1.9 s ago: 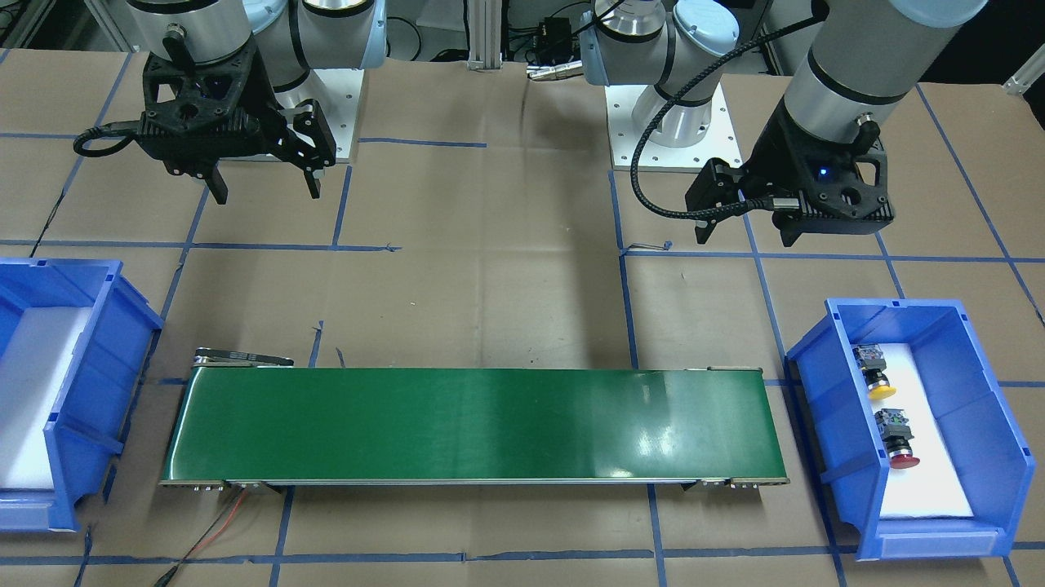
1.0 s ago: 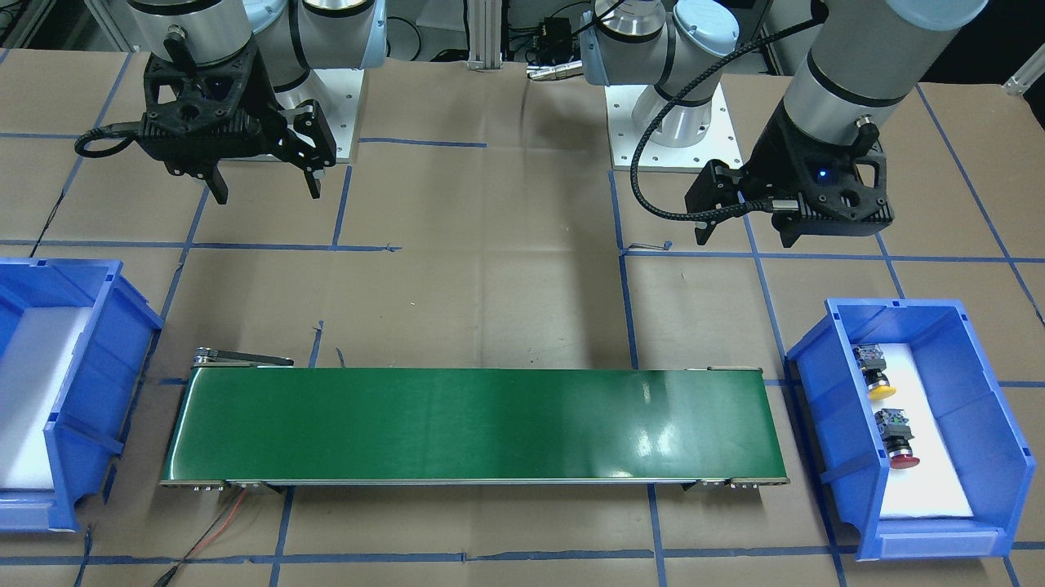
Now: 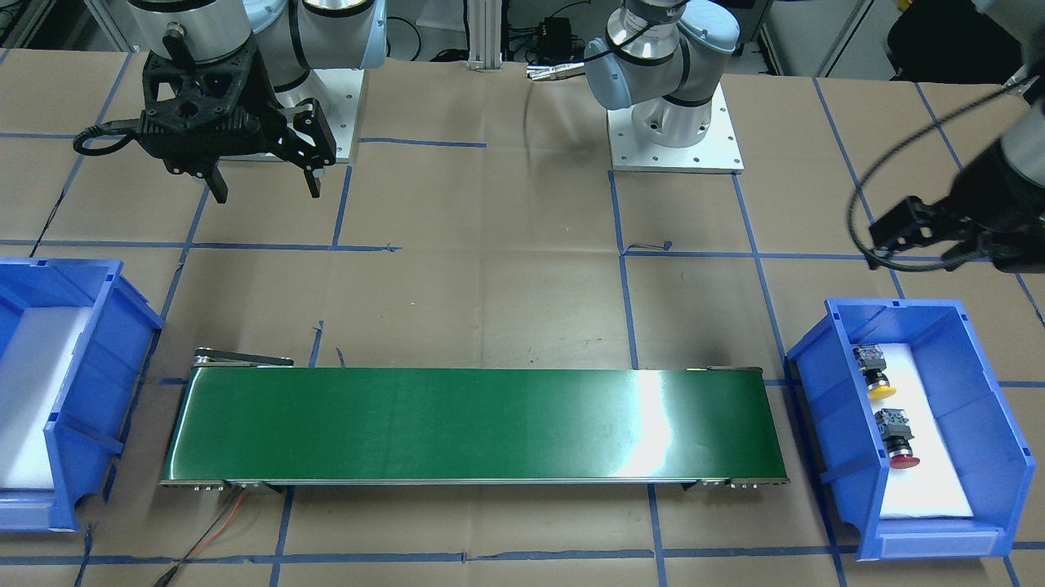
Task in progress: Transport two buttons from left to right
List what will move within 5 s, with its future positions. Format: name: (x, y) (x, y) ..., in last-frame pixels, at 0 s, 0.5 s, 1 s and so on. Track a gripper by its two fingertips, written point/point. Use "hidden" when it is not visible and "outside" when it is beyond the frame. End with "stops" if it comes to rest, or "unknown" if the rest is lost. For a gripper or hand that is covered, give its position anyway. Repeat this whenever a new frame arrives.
yellow push button: (874, 372) (874, 372) (874, 372) (874, 372) (874, 372) (874, 372) (876, 371) (881, 370) (892, 375) (904, 381) (853, 396)
robot's left gripper: (940, 264)/(870, 263) (989, 302)/(923, 301) (968, 354)/(906, 353) (936, 379)/(878, 379) (906, 378)/(852, 378) (893, 368)/(843, 369) (890, 371)/(853, 372) (895, 375)/(872, 375) (931, 369)/(906, 369) (935, 372)/(906, 368) (838, 396)/(808, 391)

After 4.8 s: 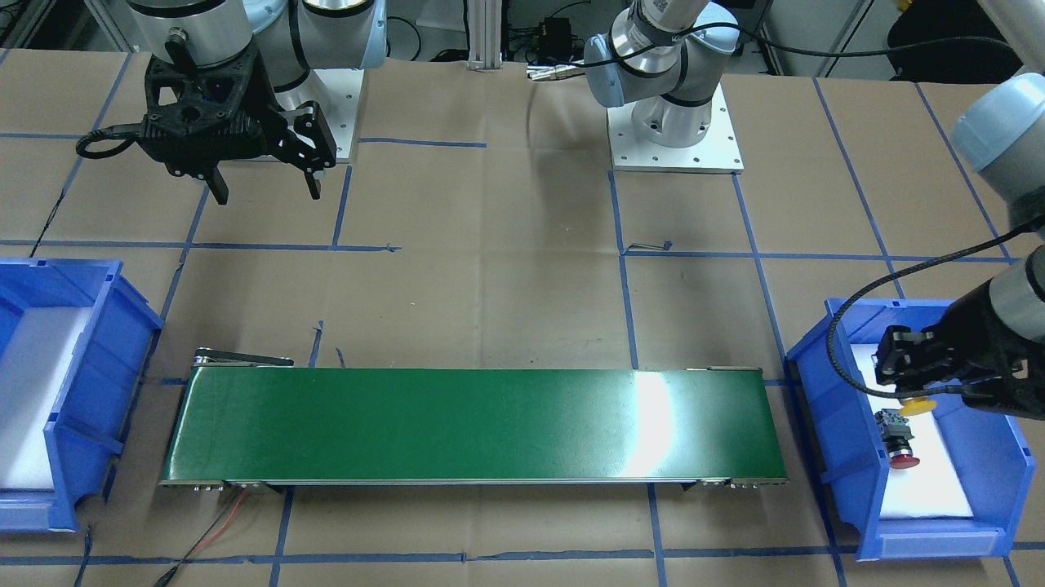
yellow push button: (911, 385) (782, 409) (687, 428) (685, 429) (667, 424) (648, 422) (630, 422) (612, 422) (594, 422) (577, 422) (561, 422)
robot's left gripper: (895, 385)/(865, 380) (761, 408)/(732, 403) (703, 421)/(676, 417) (711, 421)/(672, 416) (759, 403)/(688, 395) (816, 387)/(738, 379) (927, 394)/(852, 391) (987, 403)/(919, 400) (974, 422)/(911, 419) (933, 435)/(874, 432) (921, 443)/(867, 440)

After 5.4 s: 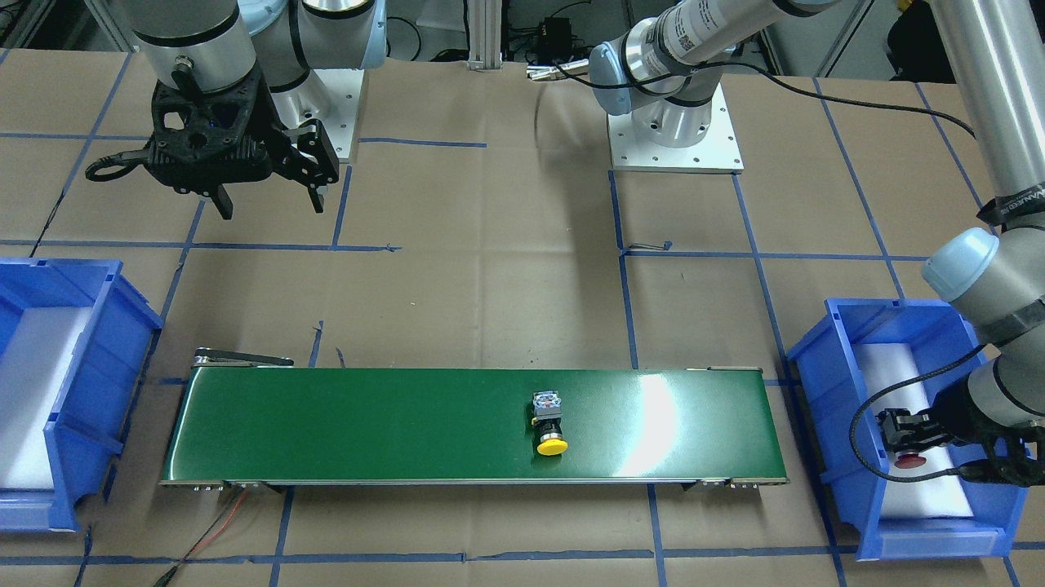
yellow push button: (549, 422) (531, 422) (513, 422) (504, 422) (496, 422) (477, 422) (453, 422) (429, 422) (413, 422) (399, 422) (383, 422)
red push button: (900, 439) (925, 410) (950, 382) (904, 387) (857, 393) (800, 401) (738, 412) (700, 416) (685, 415) (672, 414) (656, 415)
robot's left gripper: (913, 446)/(886, 444) (941, 421)/(913, 420) (961, 390)/(931, 388) (881, 397)/(851, 395) (769, 397)/(740, 397) (737, 413)/(710, 414) (736, 420)/(706, 421) (787, 417)/(720, 420) (804, 356)/(730, 360) (781, 271)/(707, 273) (768, 246)/(693, 248)
robot's right gripper: (319, 209)/(236, 215) (319, 209)/(236, 215) (319, 209)/(236, 215) (319, 209)/(237, 216) (320, 210)/(237, 216) (326, 237)/(246, 243) (353, 282)/(278, 293) (356, 324)/(287, 335) (352, 364)/(287, 374) (355, 373)/(292, 381) (355, 378)/(293, 386)

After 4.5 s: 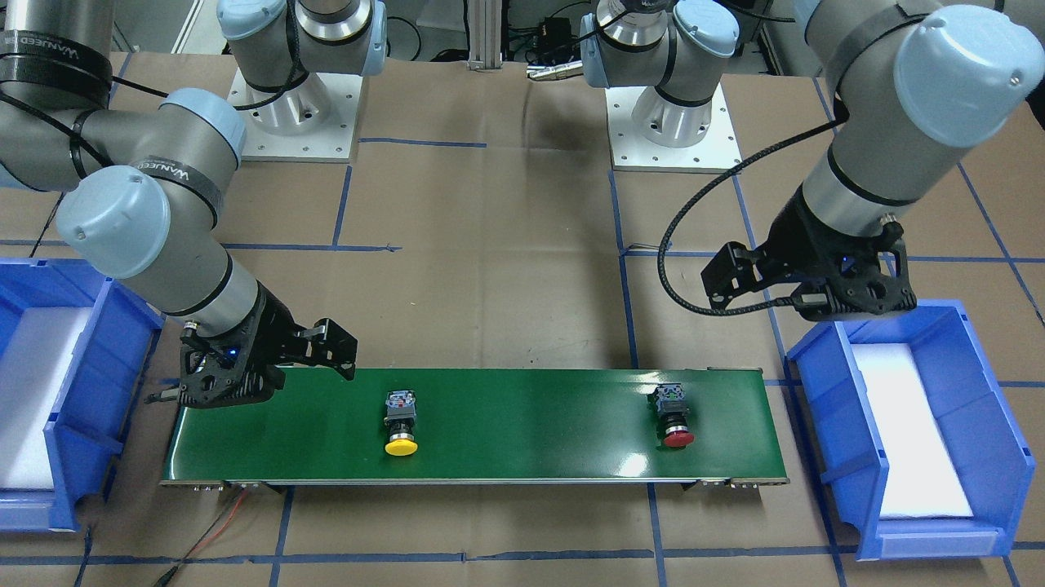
yellow push button: (400, 422) (383, 422) (366, 422) (348, 423) (330, 423) (275, 418) (158, 401) (42, 384) (23, 373) (35, 364) (44, 357)
red push button: (673, 414) (657, 415) (640, 416) (624, 416) (607, 416) (589, 416) (571, 416) (553, 416) (535, 416) (517, 416) (500, 416)
robot's left gripper: (782, 273)/(707, 276) (768, 246)/(693, 249) stops
robot's right gripper: (354, 372)/(291, 381) (355, 378)/(293, 386) (358, 381)/(296, 388) (360, 385)/(299, 392) (349, 399)/(288, 404) (323, 410)/(289, 412) (264, 416)/(231, 416) (97, 375)/(59, 373) (15, 360)/outside (50, 353)/(18, 351) (84, 352)/(55, 350)

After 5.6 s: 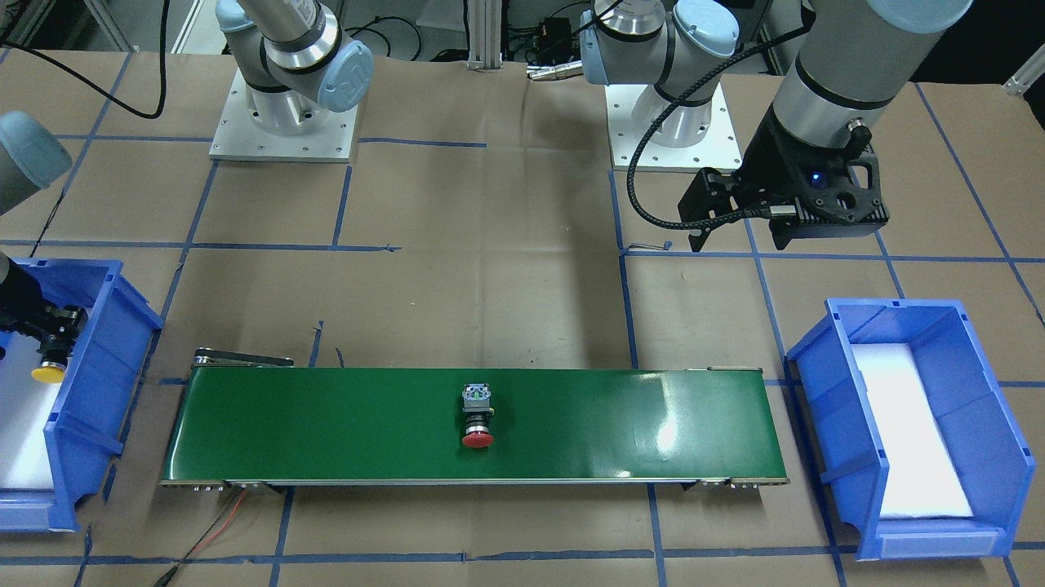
red push button: (477, 416) (461, 416) (446, 416) (427, 416) (407, 416) (388, 416) (370, 416) (353, 416) (336, 416) (316, 417) (296, 416)
robot's right gripper: (86, 345)/(57, 342) (93, 342)/(31, 335) (49, 341)/outside (42, 327)/outside (199, 335)/(117, 325) (296, 356)/(214, 349) (306, 357)/(227, 351) (314, 360)/(238, 354) (322, 382)/(248, 376) (331, 410)/(262, 405) (342, 421)/(276, 416)

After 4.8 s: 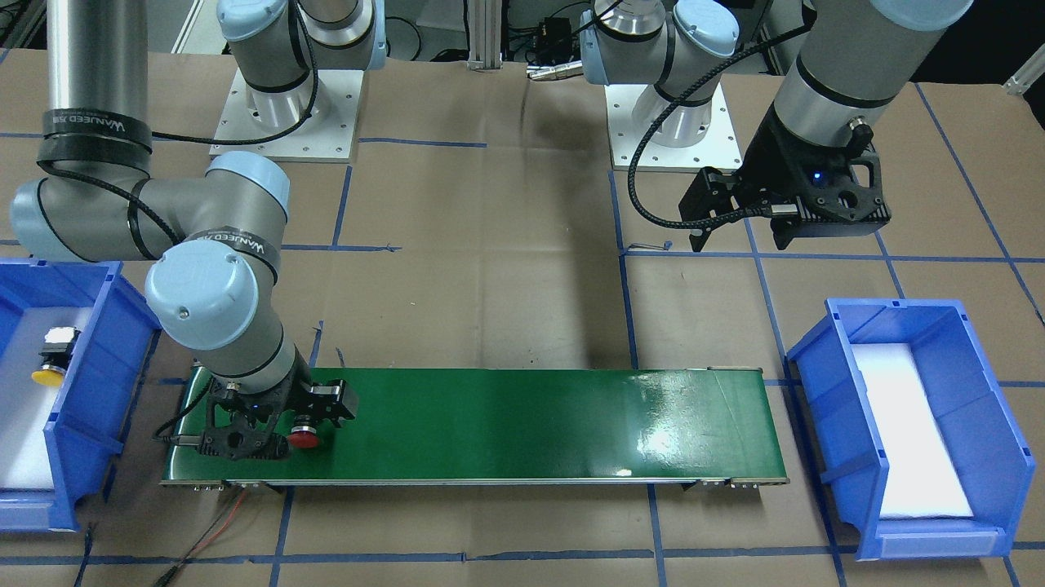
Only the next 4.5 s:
red push button: (305, 417) (284, 415) (264, 412) (245, 409) hidden hidden (10, 417) (14, 422) (22, 428) (29, 435)
robot's right gripper: (340, 418)/(273, 413) (331, 414)/(273, 409) (291, 397)/(261, 395) (174, 383)/(139, 381) outside (1, 390)/outside (32, 398)/(1, 401) (50, 404)/(21, 407) (63, 426)/(23, 431) (57, 426)/outside

